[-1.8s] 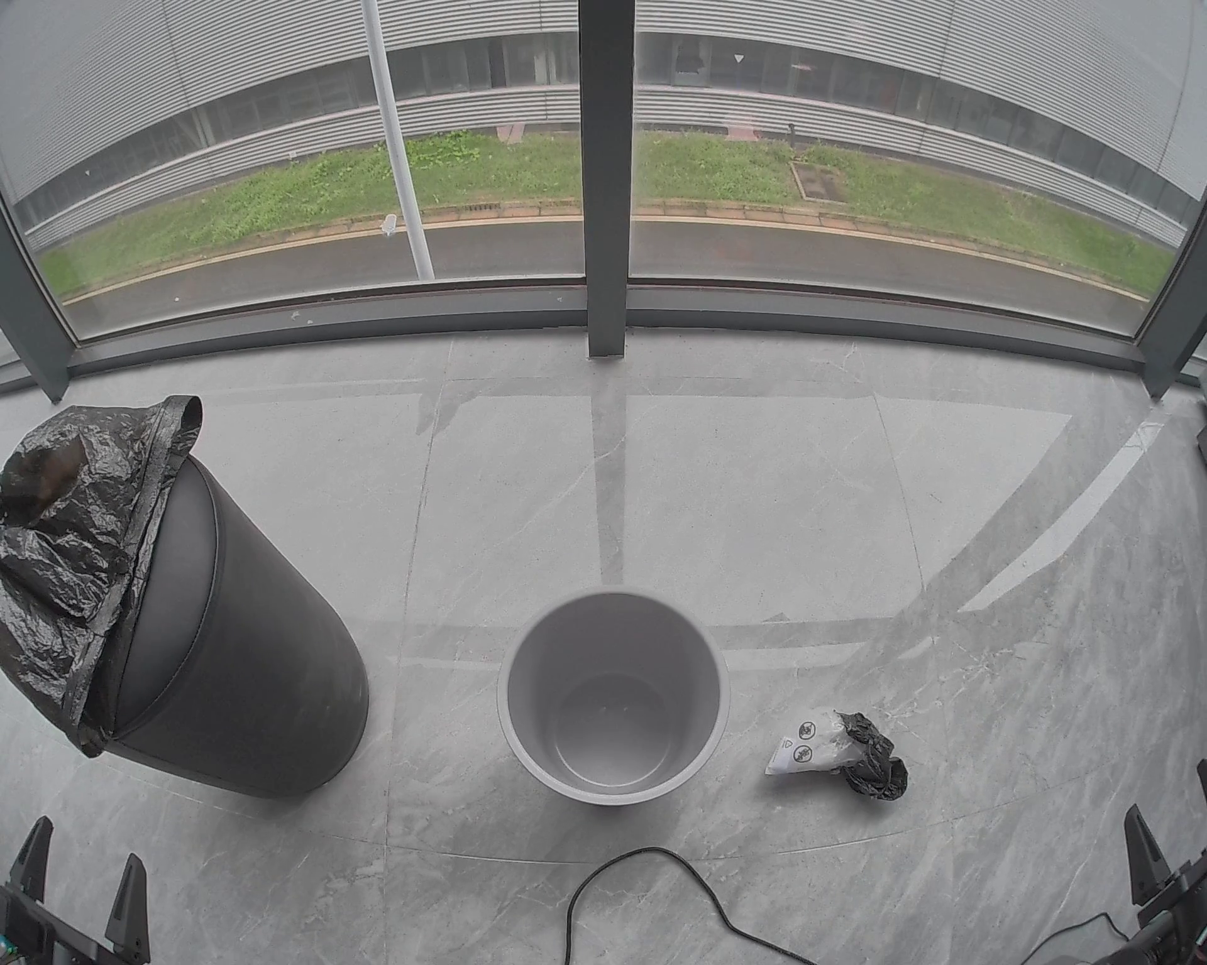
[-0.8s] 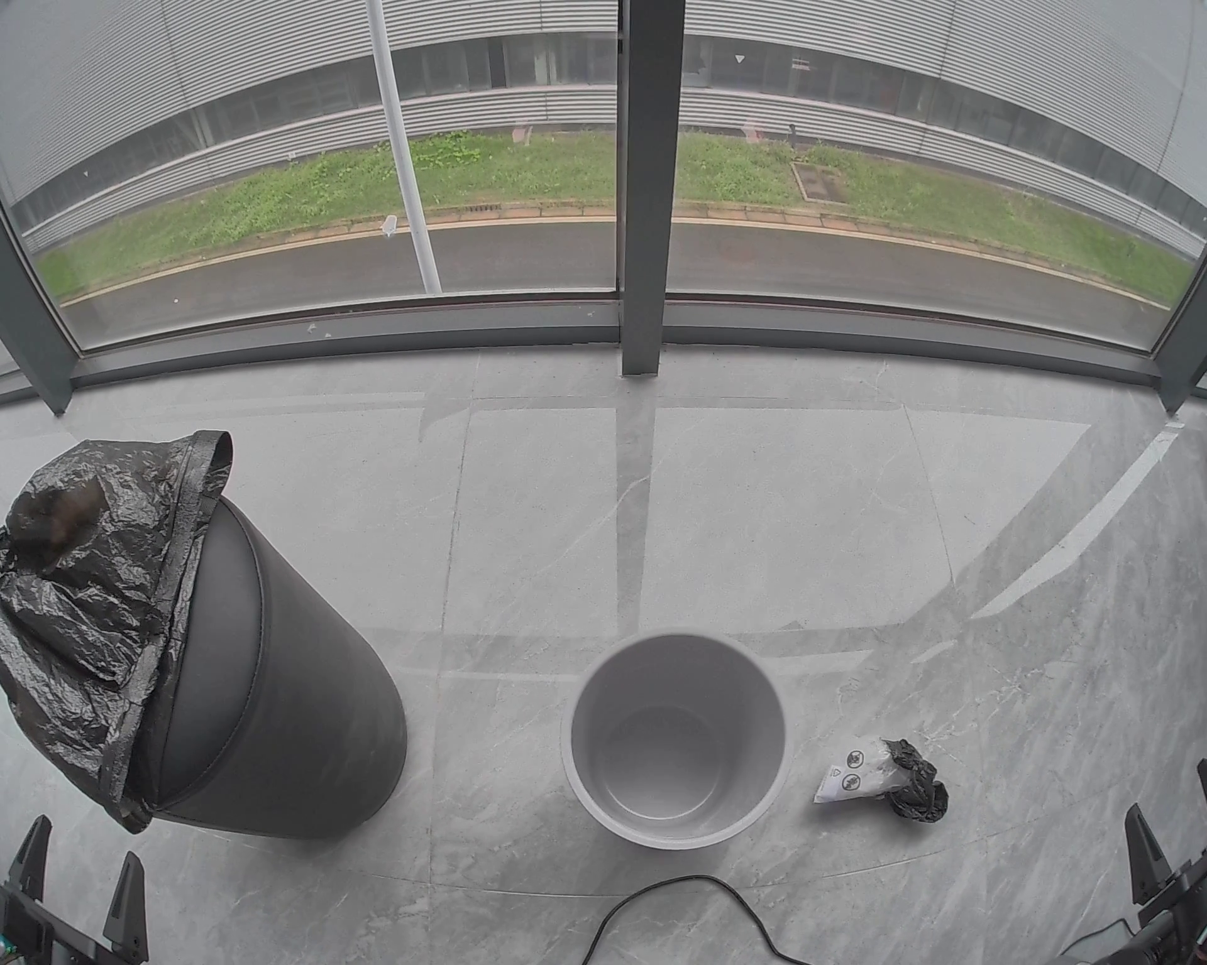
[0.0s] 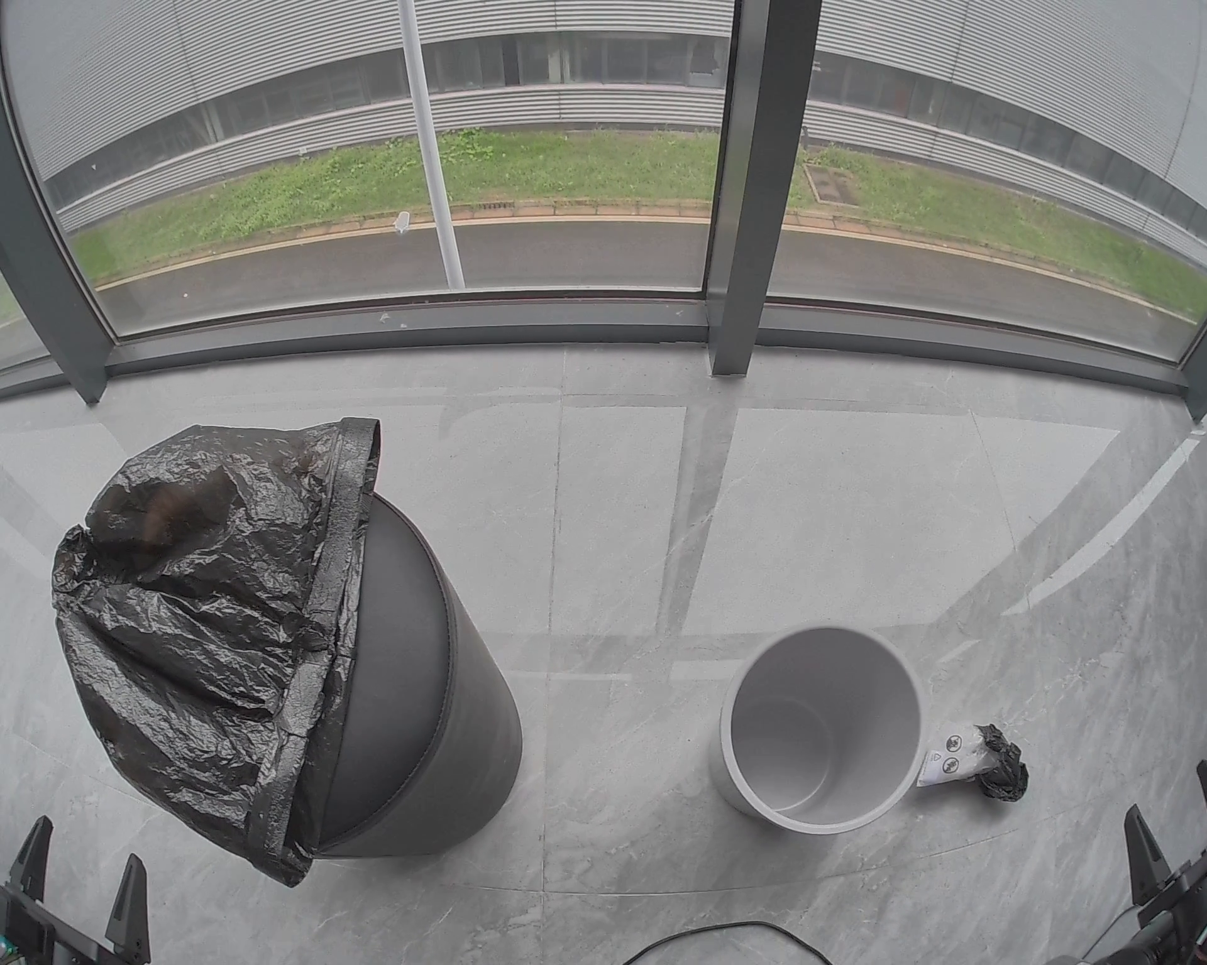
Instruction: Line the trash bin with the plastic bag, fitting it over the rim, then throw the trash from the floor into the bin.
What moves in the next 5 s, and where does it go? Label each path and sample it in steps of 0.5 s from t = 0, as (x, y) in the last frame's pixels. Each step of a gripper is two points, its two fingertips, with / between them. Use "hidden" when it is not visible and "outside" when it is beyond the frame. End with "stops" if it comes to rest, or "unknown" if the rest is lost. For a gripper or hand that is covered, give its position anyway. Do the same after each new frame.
black plastic bag: (219, 631) (232, 645) (232, 645) (232, 645) (231, 645) (230, 645) (228, 645) (232, 637) (285, 536) (346, 435) (380, 399)
robot's left gripper: (51, 821)/(135, 858) (17, 790)/(95, 829) (90, 685)/(157, 767) (215, 788)/(313, 829) (256, 800)/(358, 818) (257, 793)/(362, 813) (284, 804)/(304, 809) (280, 788)/(285, 790) (244, 528)/(250, 531) (259, 332)/(265, 335) (300, 262)/(306, 264)
robot's right gripper: (1143, 804)/(1206, 763) (1143, 804)/(1206, 763) (1143, 804)/(1206, 763) (1143, 804)/(1206, 763) (1143, 804)/(1206, 763) (1143, 804)/(1206, 763) (1143, 804)/(1206, 763) (1143, 804)/(1206, 763) (1142, 805)/(1206, 763) (1180, 752)/outside (1125, 548)/(1176, 489)

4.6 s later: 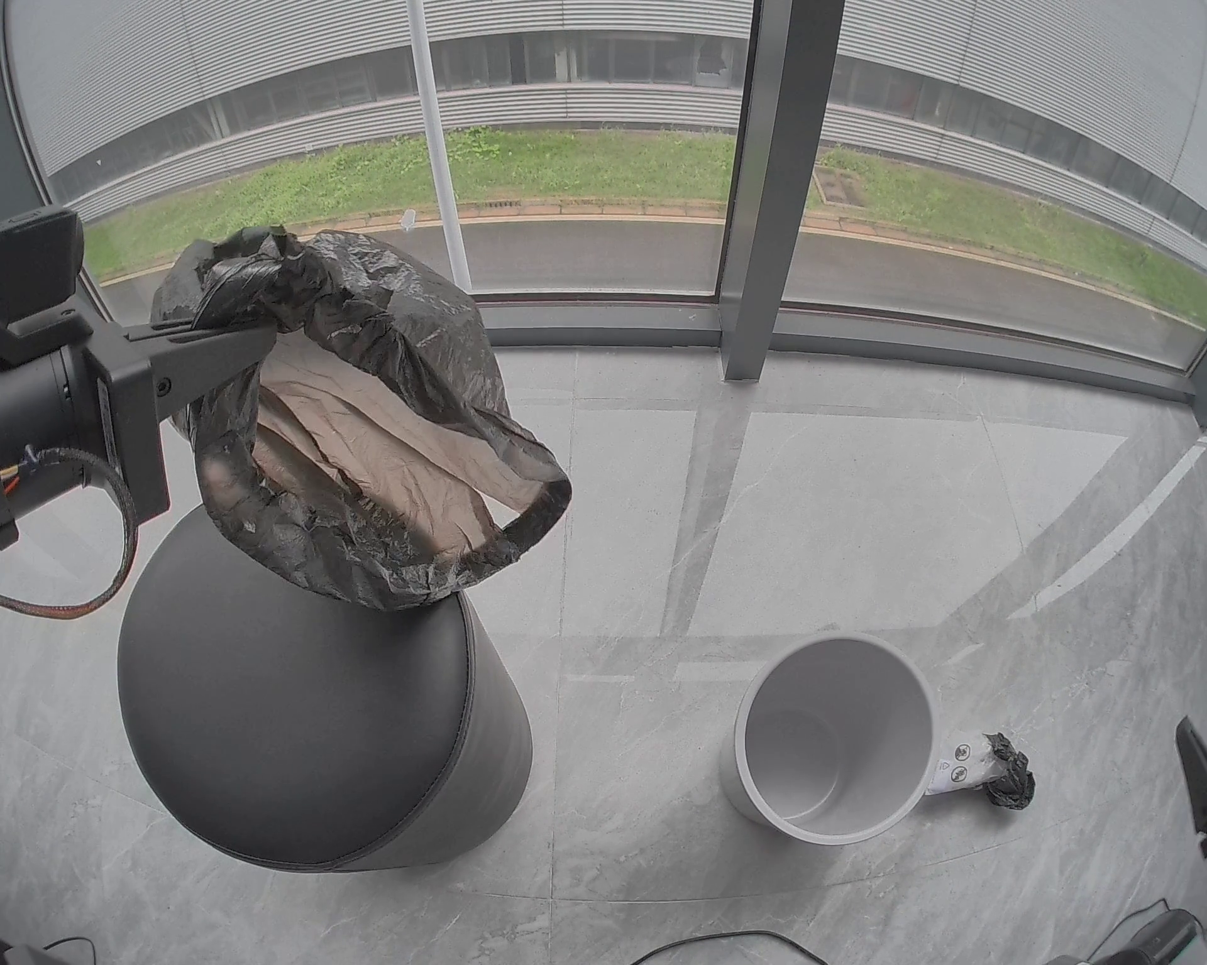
black plastic bag: (358, 415) (386, 395) (414, 374) (441, 354) (443, 357) (448, 391) (532, 492) (630, 570) (680, 618) (677, 686) (664, 744)
gray trash bin: (830, 739) (830, 739) (830, 739) (830, 739) (830, 739) (830, 739) (830, 739) (822, 737) (780, 740) (711, 748) (685, 739)
crumpled black and white wrapper: (981, 769) (981, 769) (981, 769) (981, 769) (981, 769) (981, 769) (981, 769) (976, 768) (950, 772) (906, 783) (887, 781)
robot's left gripper: (263, 318)/(269, 321) (309, 245)/(315, 248) (349, 185)/(357, 187) (377, 196)/(384, 198) (385, 186)/(392, 189) (352, 231)/(358, 234) (345, 333)/(349, 336) (517, 403)/(521, 405) (566, 483)/(570, 486) (549, 579)/(553, 582) (526, 702)/(530, 705)
robot's right gripper: (1195, 713)/outside (1076, 517)/(1132, 459) (727, 496)/(802, 428) (551, 482)/(632, 410) (542, 472)/(613, 412) (586, 457)/(589, 454) (688, 527)/(691, 524) (760, 569)/(763, 566) (788, 677)/(791, 673) (789, 688)/(792, 684) (786, 780)/(789, 776)

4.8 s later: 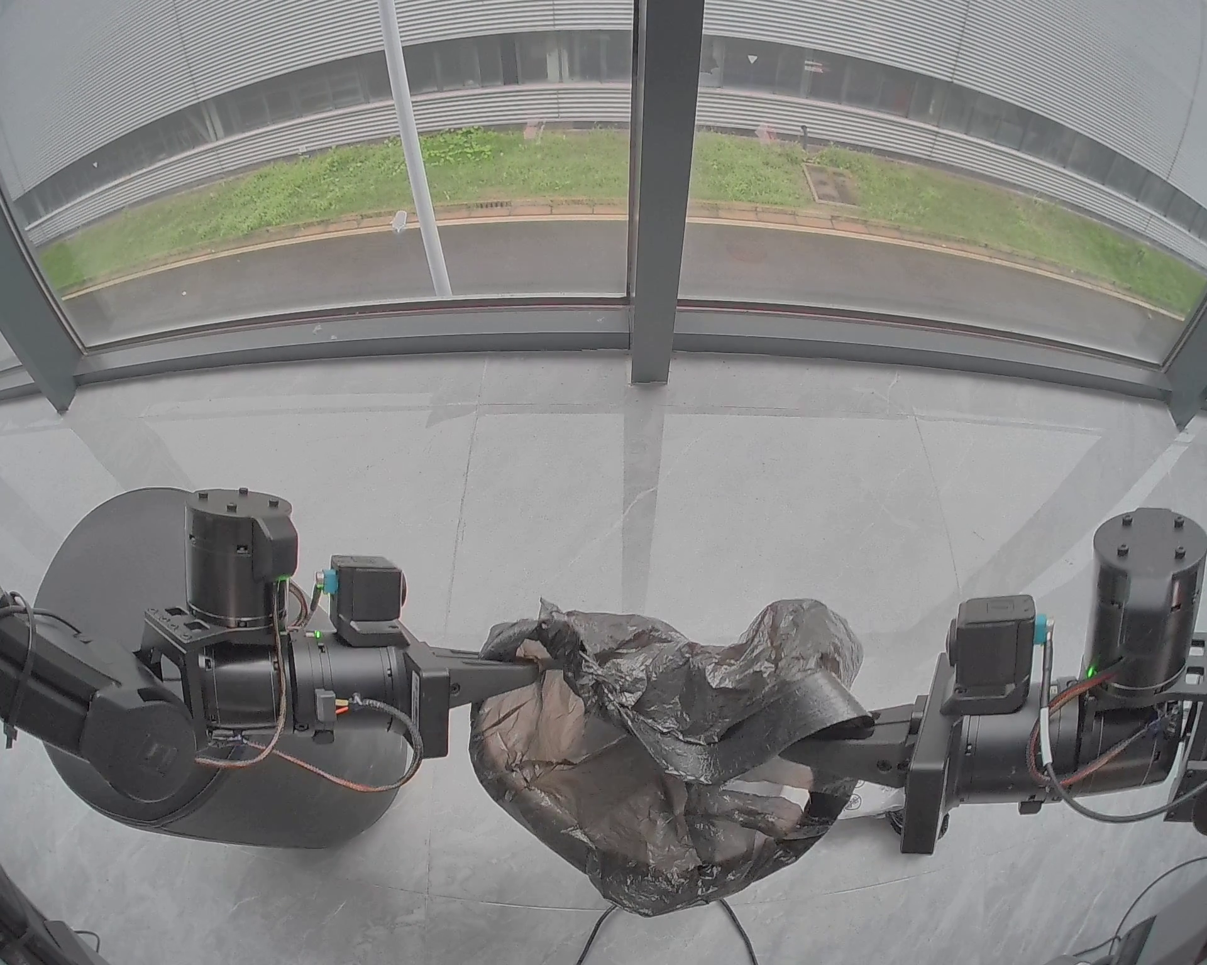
black plastic bag: (664, 743) (665, 746) (665, 749) (652, 730) (688, 701) (687, 699) (692, 690) (703, 690) stops
gray trash bin: (686, 750) (683, 723) (680, 697) (679, 686) stops
crumpled black and white wrapper: (888, 788) (885, 770) (882, 752) stops
robot's left gripper: (531, 669)/(535, 672) (533, 707)/(536, 711) (558, 698)/(561, 700) (538, 670)/(541, 671) (608, 628)/(611, 628) (584, 644)/(587, 644) (580, 625)/(583, 625) (625, 624)/(628, 624) (626, 603)/(630, 603) (627, 600)/(631, 600) (640, 609)/(643, 610)
robot's right gripper: (783, 736)/(786, 732) (788, 795)/(791, 791) (777, 752)/(780, 749) (722, 714)/(725, 712) (768, 699)/(770, 698) (772, 643)/(775, 641) (799, 617)/(802, 615) (774, 648)/(830, 602) (792, 668)/(841, 598) (792, 672)/(843, 593) (758, 636)/(814, 564)

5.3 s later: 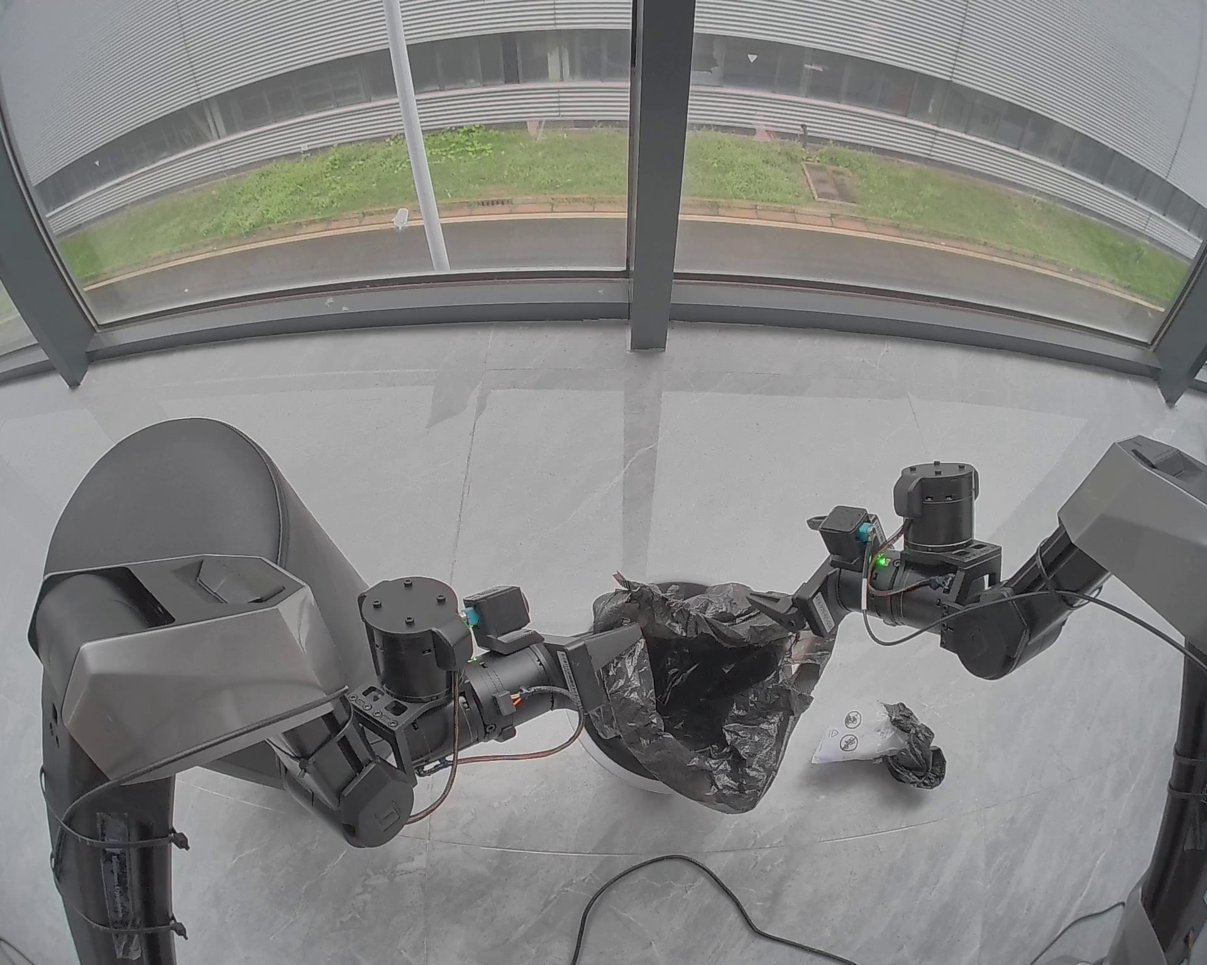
black plastic bag: (709, 688) (705, 687) (702, 686) (694, 684) (688, 663) (671, 656) (671, 659) (673, 663) (674, 668) stops
robot's left gripper: (634, 626)/(637, 627) (620, 630)/(624, 631) (617, 621)/(620, 621) (601, 624)/(605, 624) (597, 620)/(601, 620) (572, 619)/(576, 619) (539, 642)/(590, 640) (518, 665)/(580, 665) (515, 667)/(578, 666) (510, 676)/(573, 680) (518, 696)/(583, 705)
robot's right gripper: (752, 585)/(811, 519) (749, 623)/(806, 557) (702, 684)/(757, 609) (721, 603)/(782, 538) (743, 541)/(745, 538) (709, 547)/(712, 545) (711, 542)/(714, 540) (718, 543)/(721, 541) (708, 545)/(717, 538) (690, 571)/(757, 521) (749, 684)/(813, 622)

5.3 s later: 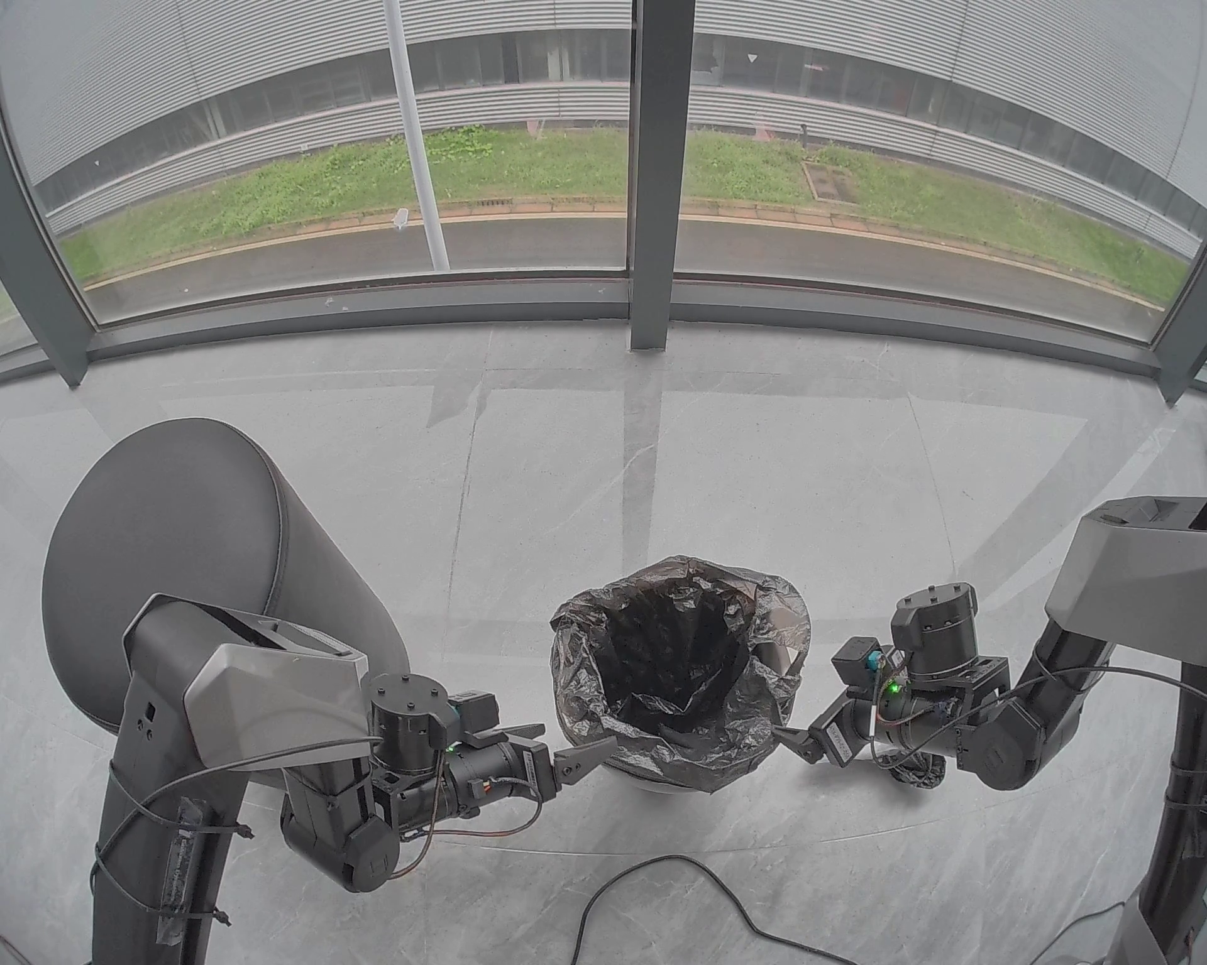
robot's left gripper: (546, 727)/(614, 741) (558, 762)/(628, 781) (560, 734)/(630, 752) (525, 703)/(594, 717) (518, 701)/(587, 714) (511, 713)/(581, 726) (513, 714)/(582, 727) (517, 721)/(585, 734) (519, 720)/(587, 733) (519, 727)/(588, 741) (513, 742)/(582, 756)
robot's right gripper: (778, 721)/(841, 657) (810, 744)/(874, 679) (787, 704)/(850, 640) (767, 709)/(828, 652) (751, 733)/(813, 676) (753, 714)/(766, 703) (810, 745)/(813, 742) (805, 737)/(807, 735) (755, 803)/(815, 743) (790, 713)/(856, 661) (758, 591)/(829, 556)

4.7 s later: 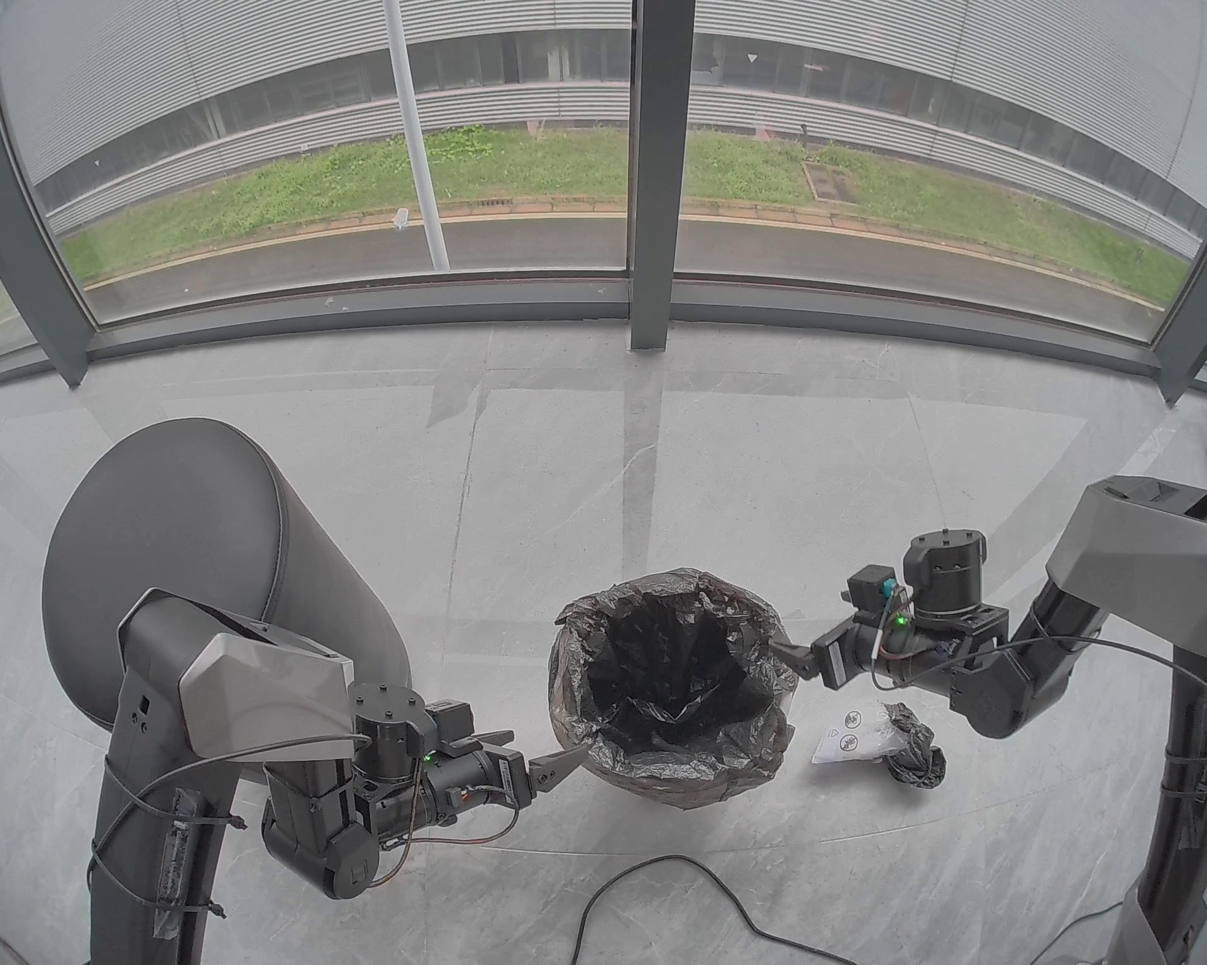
robot's left gripper: (515, 734)/(584, 749) (509, 745)/(578, 758) (509, 754)/(577, 768) (508, 755)/(576, 768) (490, 730)/(558, 737) (492, 714)/(559, 717) (486, 726)/(554, 730) (493, 673)/(564, 672) (508, 648)/(577, 639) stops
robot's right gripper: (774, 632)/(842, 587) (761, 586)/(830, 555) (783, 581)/(851, 552) (749, 576)/(820, 542) (796, 549)/(869, 516) (842, 536)/(916, 506) (897, 590)/(966, 559) (898, 646)/(953, 599) (906, 638)/(933, 579) (903, 735)/(902, 679) (876, 747)/(883, 691)

